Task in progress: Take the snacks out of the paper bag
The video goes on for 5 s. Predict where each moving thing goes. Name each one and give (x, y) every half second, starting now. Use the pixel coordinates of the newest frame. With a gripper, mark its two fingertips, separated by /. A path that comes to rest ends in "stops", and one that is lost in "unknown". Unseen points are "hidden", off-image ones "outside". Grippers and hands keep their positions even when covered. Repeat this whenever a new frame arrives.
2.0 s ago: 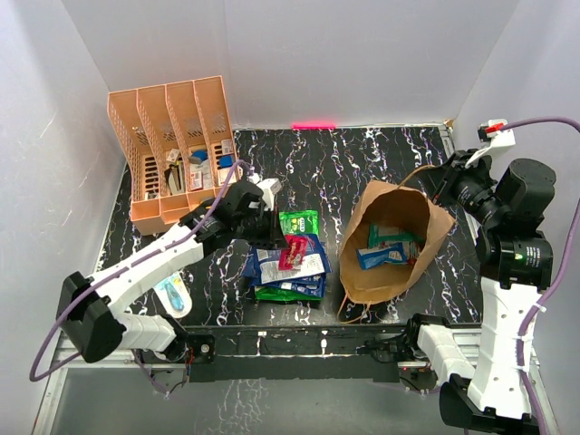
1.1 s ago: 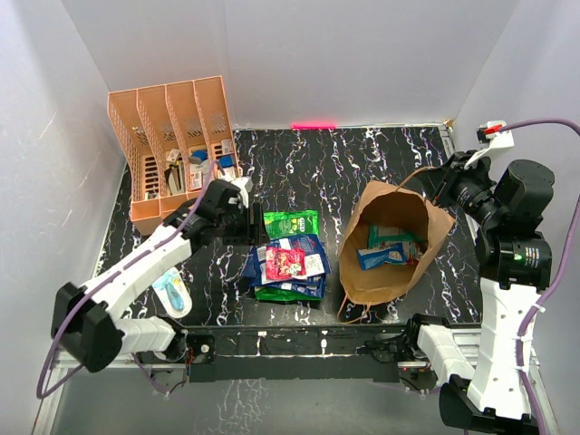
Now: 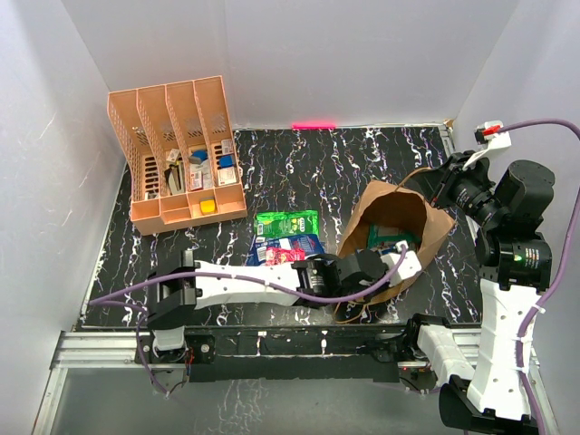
small blue snack packet: (382, 256) (383, 256) hidden hidden (380, 259) (383, 255) (359, 247) (316, 241) hidden hidden hidden
robot's left gripper: (385, 276)/(386, 277) (379, 258)/(387, 266) (371, 247)/(391, 272) (367, 250)/(382, 270) (370, 260)/(374, 264) (372, 256)/(375, 259) (348, 256)/(350, 260) (289, 240)/(292, 244) (279, 257)/(281, 261) (289, 254)/(290, 258) (286, 252)/(288, 260)

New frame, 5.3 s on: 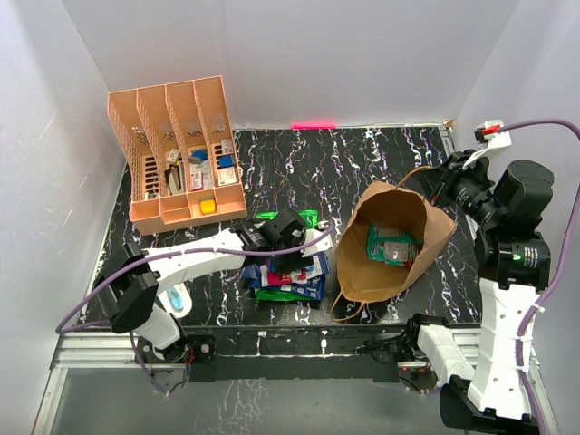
brown paper bag: (393, 242) (391, 244) (389, 246) (387, 248) (389, 249) (391, 250) (394, 246) (399, 241) (398, 241) (396, 245) (398, 253)
teal snack packet: (393, 247) (393, 247) (392, 248) (391, 249) (391, 250) hidden hidden hidden hidden hidden (389, 265)
robot's left gripper: (285, 246)/(290, 265) (287, 238)/(295, 264) (317, 225)/(327, 254) (369, 274)/(372, 289) (377, 269)/(378, 276) (382, 235)/(390, 260) (388, 233)/(400, 261) (370, 233)/(386, 257) (379, 245)/(380, 247) (377, 239)/(377, 239) (372, 246)/(372, 246)
robot's right gripper: (414, 171)/(415, 171) (414, 171)/(415, 171) (406, 185)/(407, 185) (402, 199)/(403, 198) (404, 195)/(404, 195) (404, 193)/(404, 193) (404, 192)/(405, 191) (404, 192)/(404, 191) (404, 192)/(405, 192) (410, 190)/(411, 190) (413, 190)/(414, 190)

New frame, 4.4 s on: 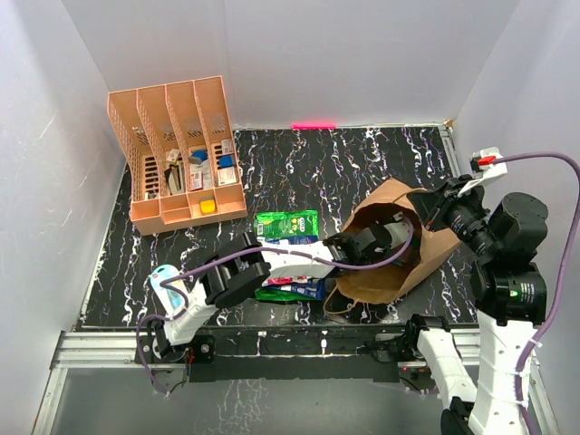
brown paper bag: (396, 244) (397, 251) (399, 257) (397, 254) (395, 251) (396, 247) (397, 244) (397, 247) stops
teal snack packet: hidden (389, 265) (389, 269) (392, 255) (394, 250) hidden (395, 245) (390, 249) (385, 268) (356, 239) (305, 221)
robot's left gripper: (376, 241)/(376, 241) (374, 245)/(374, 245) (366, 270)/(366, 270) (365, 269)/(369, 294) (373, 244)/(377, 264) (378, 231)/(390, 259) (377, 245)/(382, 255) (375, 243)/(375, 243) (374, 250)/(374, 250) (347, 232)/(347, 232) (283, 196)/(283, 196)
robot's right gripper: (409, 191)/(409, 191) (413, 190)/(414, 190) (412, 191)/(413, 191) (411, 191)/(411, 191) (410, 190)/(411, 190) (410, 190)/(411, 190) (410, 191)/(411, 191) (411, 190)/(412, 190) (420, 186)/(421, 186) (427, 179)/(428, 179) (433, 179)/(434, 179)

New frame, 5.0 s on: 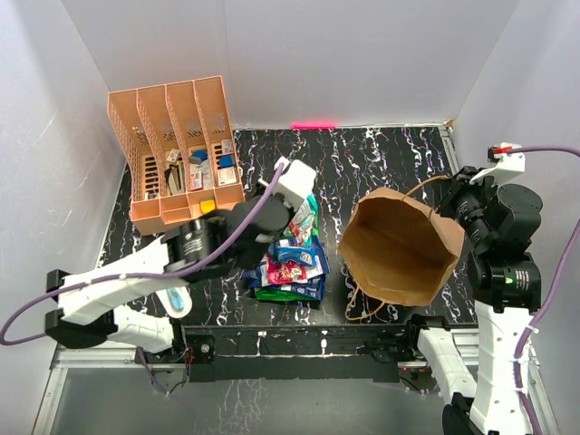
brown paper bag: (401, 247) (401, 247) (401, 247) (401, 247) (399, 248) (400, 230) (405, 216) (402, 213) (414, 211) stops
teal snack packet: (302, 220) (300, 214) (296, 216) (289, 224) stops
robot's left gripper: (282, 194)/(282, 194) (282, 195)/(282, 195) (280, 209)/(280, 209) (271, 227)/(274, 227) (261, 218)/(280, 221) (256, 198)/(278, 202) (247, 194)/(271, 201) (231, 172)/(266, 181) (183, 135)/(224, 140) (101, 142)/(143, 144) unknown
robot's right gripper: (433, 179)/(434, 179) (435, 179)/(435, 179) (434, 180)/(435, 180) (433, 180)/(434, 180) (427, 179)/(428, 180) (433, 144)/(434, 144) (445, 155)/(446, 155) (451, 127)/(488, 136) (437, 137)/(483, 138) (459, 166)/(515, 149) unknown

